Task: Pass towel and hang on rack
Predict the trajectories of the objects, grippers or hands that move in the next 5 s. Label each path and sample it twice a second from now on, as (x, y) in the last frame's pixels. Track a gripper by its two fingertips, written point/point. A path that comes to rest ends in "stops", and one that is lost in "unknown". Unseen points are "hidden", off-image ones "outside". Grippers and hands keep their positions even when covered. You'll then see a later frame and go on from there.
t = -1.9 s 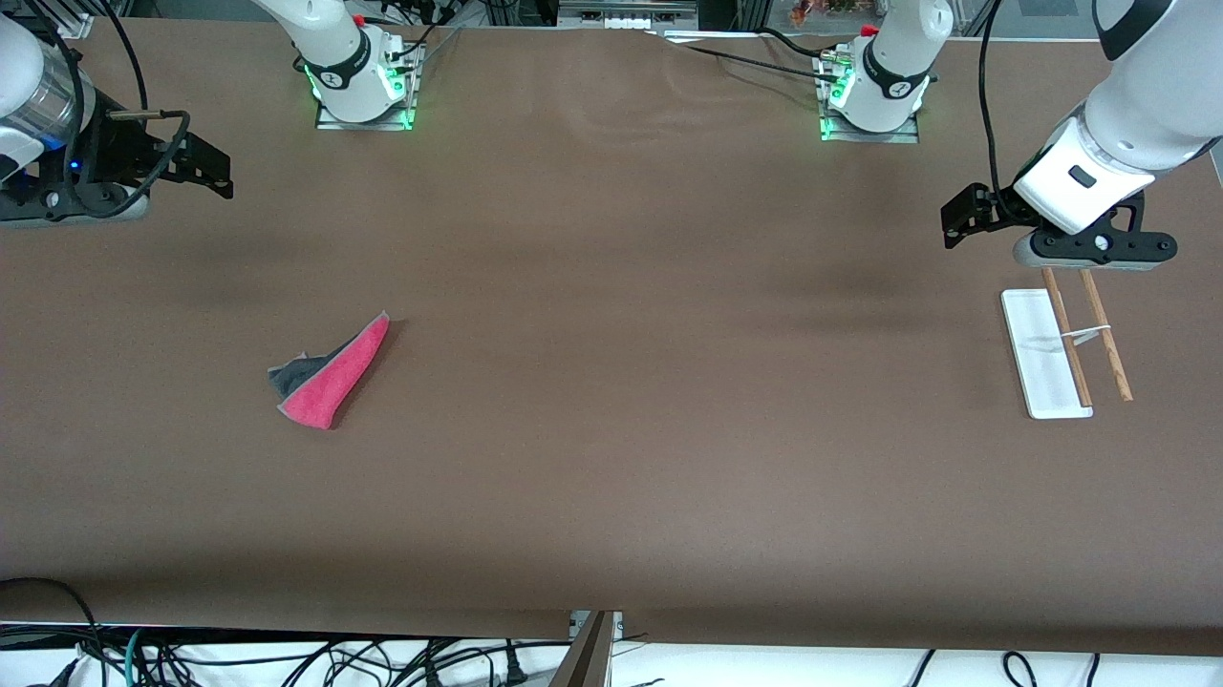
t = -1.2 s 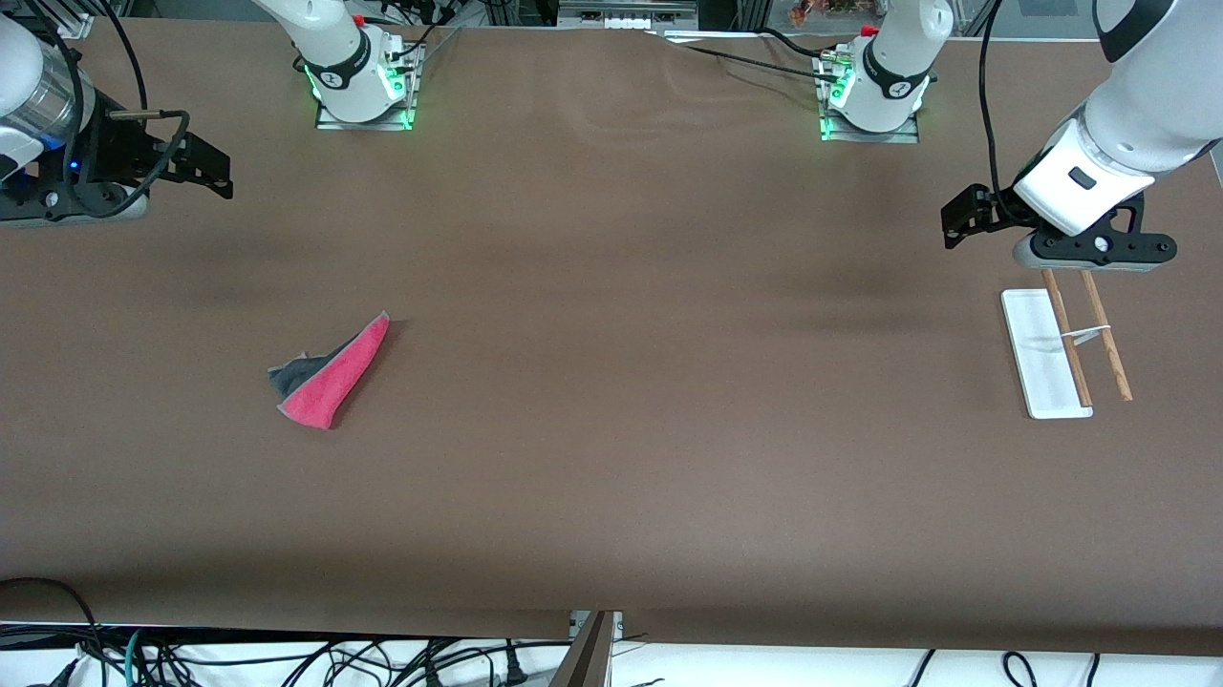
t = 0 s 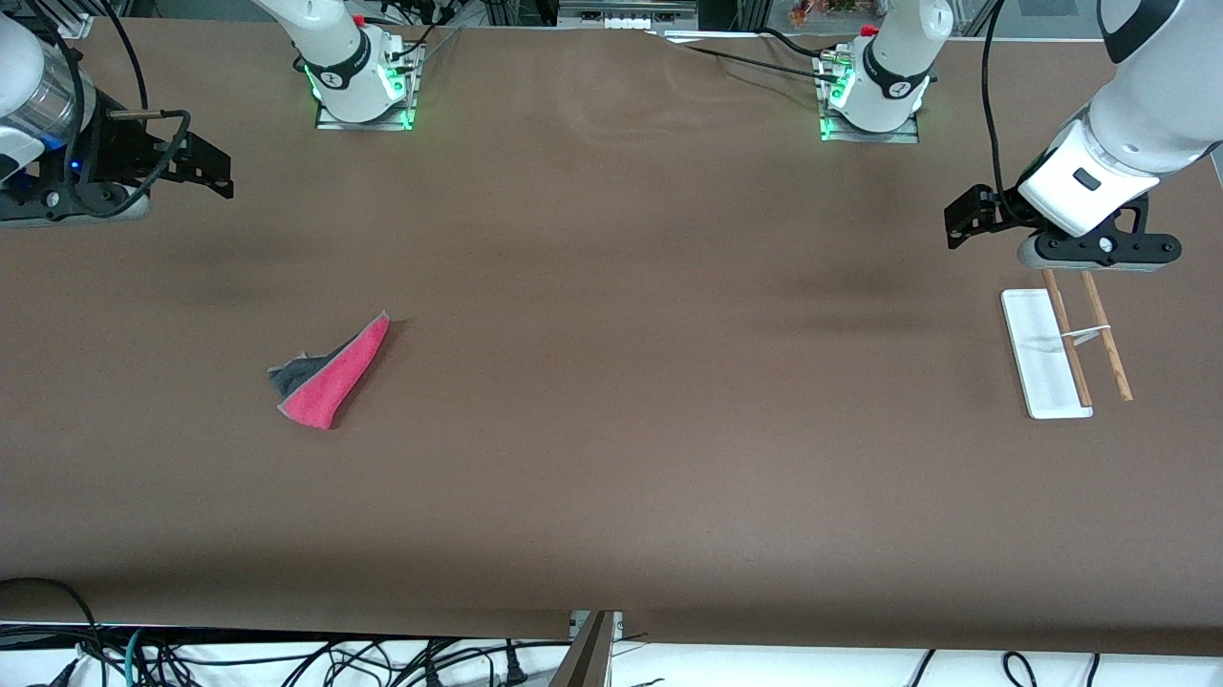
pink and grey towel: (333, 378) (333, 378) (333, 378) (333, 378) (333, 378) (333, 378) (333, 378) (333, 378) (333, 378) (336, 371) (402, 328)
robot's right gripper: (152, 197)/(228, 192) (152, 197)/(228, 192) (191, 232)/(261, 228) (289, 289)/(346, 294) (335, 313)/(384, 324) (353, 314)/(397, 326) (363, 314)/(397, 323) (374, 316)/(391, 321) (381, 319)/(385, 320) (380, 312)/(380, 313) (401, 268)/(402, 268)

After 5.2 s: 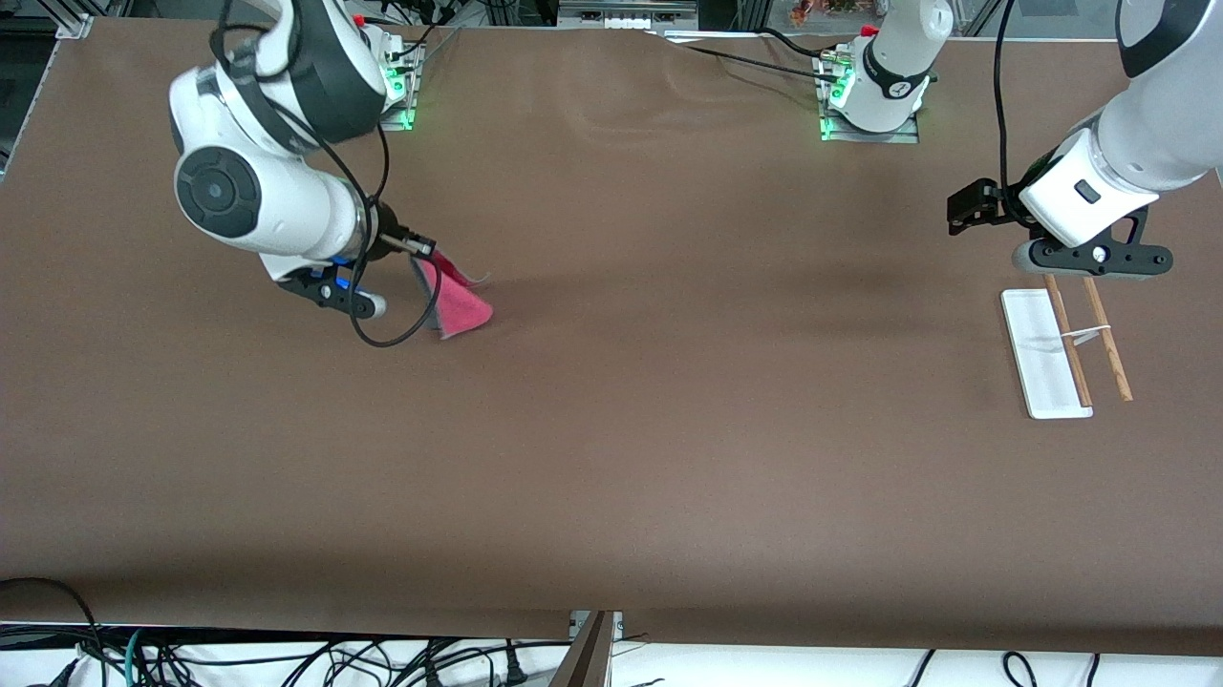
pink and grey towel: (451, 300) (526, 249) (601, 198) (675, 166) (724, 153) (722, 153) (720, 153) (718, 153) (717, 153) (740, 206) (765, 262)
robot's left gripper: (954, 227)/(1027, 232) (910, 244)/(968, 273) (840, 252)/(868, 301) (828, 224)/(840, 285) (775, 175)/(788, 237) (760, 170)/(766, 235) (753, 164)/(754, 228) (752, 181)/(751, 203) (752, 192)/(752, 194) (753, 193)/(753, 194) (793, 219)/(793, 220)
robot's right gripper: (416, 241)/(416, 241) (468, 163)/(469, 163) (571, 90)/(572, 91) (693, 89)/(693, 90) (744, 67)/(744, 68) (745, 65)/(746, 66) (746, 65)/(746, 66) (746, 65)/(747, 66) (747, 65)/(747, 66) (741, 63)/(750, 78) (645, 73)/(678, 133)

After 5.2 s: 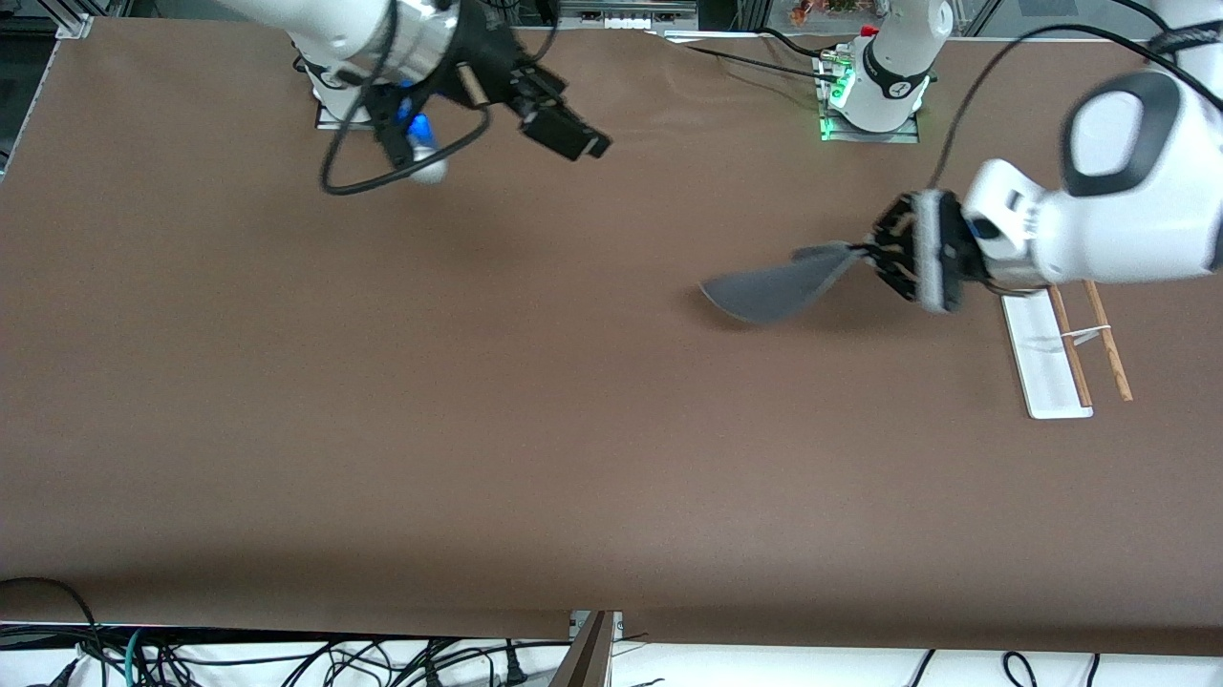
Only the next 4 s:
pink and grey towel: (776, 286) (893, 304) (1010, 321) (1105, 337) (1095, 342) (1086, 345) stops
robot's left gripper: (852, 250)/(852, 251) (1068, 310)/(1068, 312) (1195, 300)/(1195, 301) (1221, 293)/(1221, 294) (1193, 311)/(1193, 312) (1177, 312)/(1192, 330) (1191, 314)/outside (1191, 312)/outside (1076, 296)/(1141, 322)
robot's right gripper: (564, 94)/(604, 147) (371, 143)/(427, 170) (218, 207)/(290, 213) (179, 238)/(248, 240) (175, 230)/(245, 231) (167, 230)/(239, 231) (154, 230)/(229, 232) stops

